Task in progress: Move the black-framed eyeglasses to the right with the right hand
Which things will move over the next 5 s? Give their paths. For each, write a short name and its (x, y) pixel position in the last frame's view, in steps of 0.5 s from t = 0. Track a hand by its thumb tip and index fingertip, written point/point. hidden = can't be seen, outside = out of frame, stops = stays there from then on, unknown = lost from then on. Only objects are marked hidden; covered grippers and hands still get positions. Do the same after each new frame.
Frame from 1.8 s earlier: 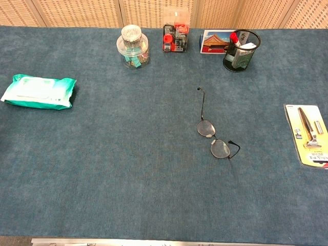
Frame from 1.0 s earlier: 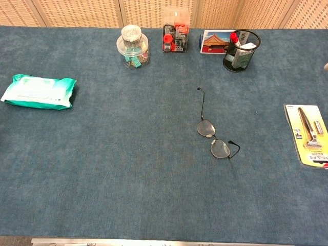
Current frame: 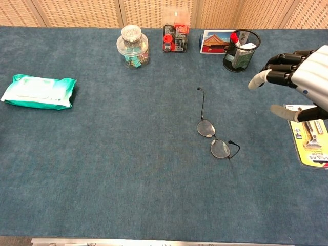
right robot hand: (271, 108)/(250, 88) (254, 137)/(227, 110) (248, 142)/(220, 119) (242, 145)/(214, 124) (239, 141)/(213, 120) (243, 139)/(217, 116) (239, 145)/(213, 121) (229, 142)/(204, 119) (223, 138)/(201, 115) (219, 138)/(198, 116) (216, 137)/(195, 116)

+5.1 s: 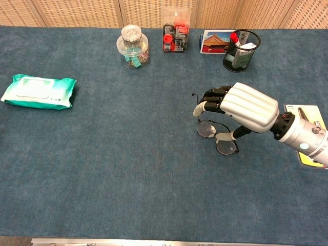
black-framed eyeglasses: (216, 133) (216, 133) (216, 133) (216, 133) (216, 133) (219, 130) (221, 129) (221, 129) (221, 129) (222, 129) (223, 130)
right robot hand: (216, 136)/(195, 115) (218, 137)/(195, 114) (230, 154)/(204, 129) (242, 175)/(216, 151) (246, 181)/(221, 158) (252, 171)/(229, 148) (260, 152)/(239, 129) (258, 147)/(236, 119) (245, 110)/(228, 94) (236, 114)/(220, 101) (229, 119)/(215, 108)

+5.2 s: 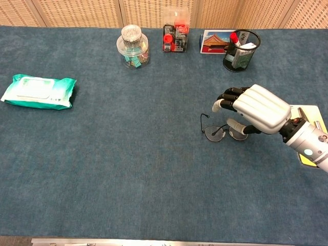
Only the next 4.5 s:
black-framed eyeglasses: (225, 131) (235, 132) (235, 132) (235, 132) (235, 132) (236, 131) (238, 132) stops
right robot hand: (228, 121)/(214, 111) (231, 125)/(218, 114) (232, 111)/(216, 99) (219, 103)/(202, 91) (201, 110)/(182, 99) (224, 106)/(208, 94) (245, 111)/(230, 99) (250, 121)/(236, 110) (252, 125)/(239, 114) (274, 95)/(260, 78)

